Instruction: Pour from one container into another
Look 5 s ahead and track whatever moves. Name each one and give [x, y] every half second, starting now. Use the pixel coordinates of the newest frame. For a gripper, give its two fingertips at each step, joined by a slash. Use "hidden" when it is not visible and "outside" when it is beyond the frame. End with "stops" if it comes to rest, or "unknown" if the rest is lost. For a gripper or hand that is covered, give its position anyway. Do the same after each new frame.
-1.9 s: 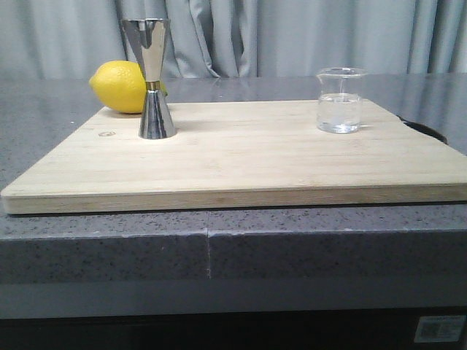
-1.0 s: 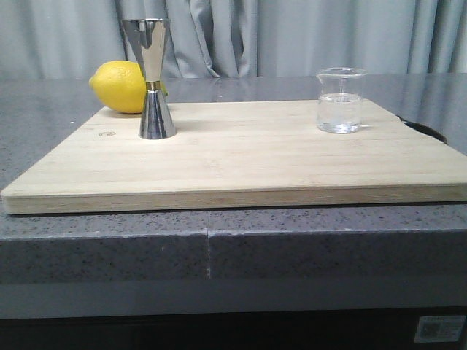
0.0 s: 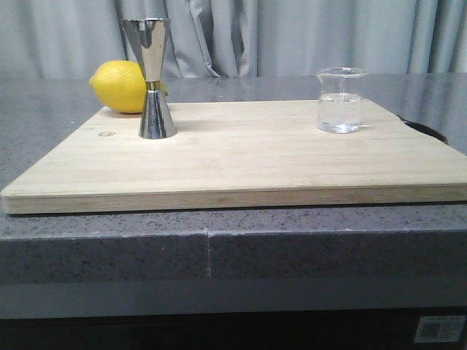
robot's left gripper: outside outside outside outside outside outside [74, 21]/[80, 7] [120, 74]/[126, 68] [157, 89]/[165, 87] [169, 95]/[177, 92] [171, 93]/[175, 92]

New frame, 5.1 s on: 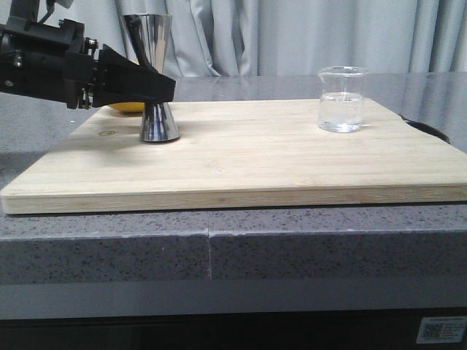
steel double-cone jigger: [153, 78] [157, 69] [201, 44] [201, 35] [201, 33] [201, 34] [201, 37] [203, 37] [209, 39] stops
robot's left gripper: [171, 93]/[174, 92] [177, 82]/[179, 81] [217, 52]/[219, 52] [219, 42]/[221, 41] [219, 42]/[221, 41] [219, 42]/[221, 41] [219, 44]/[221, 44] [224, 45]/[226, 44] [227, 45]/[230, 45] stops
robot's right gripper: outside outside outside [401, 82]/[454, 74] [349, 87]/[399, 78] [328, 106]/[375, 97] [314, 92]/[359, 84] [307, 97]/[351, 89] [307, 97]/[348, 90] [312, 96]/[344, 90] [315, 95]/[343, 90]

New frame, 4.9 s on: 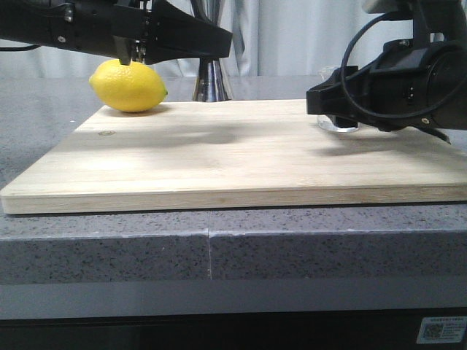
robot's right gripper: [315, 95]/[344, 90] [313, 67]/[343, 60] outside outside outside outside outside outside outside outside outside

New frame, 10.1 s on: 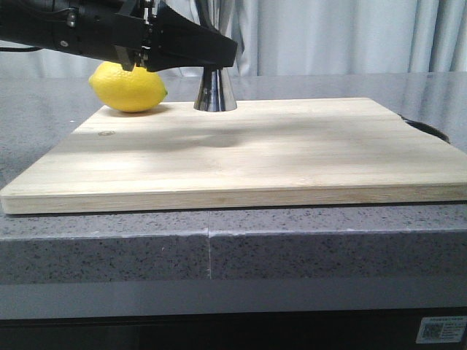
small glass beaker: hidden hidden hidden hidden hidden hidden hidden hidden [361, 15] [357, 38] [350, 76]
robot's right gripper: outside outside outside outside outside outside outside outside outside [348, 38]/[378, 32] [328, 82]/[356, 78]

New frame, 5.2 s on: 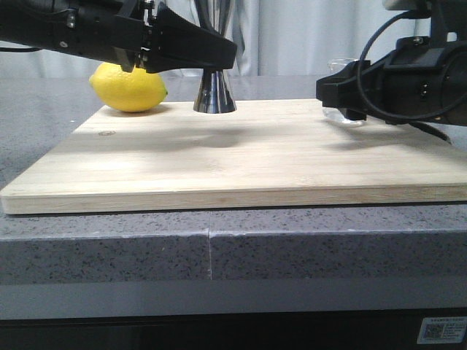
robot's right gripper: [322, 88]/[349, 84] [325, 86]/[351, 81] [326, 90]/[352, 84] [326, 91]/[352, 86] [325, 92]/[352, 86] [322, 96]/[354, 89] [320, 97]/[356, 89] [327, 90]/[364, 81] [342, 79]/[381, 69] [377, 22]/[422, 12] outside

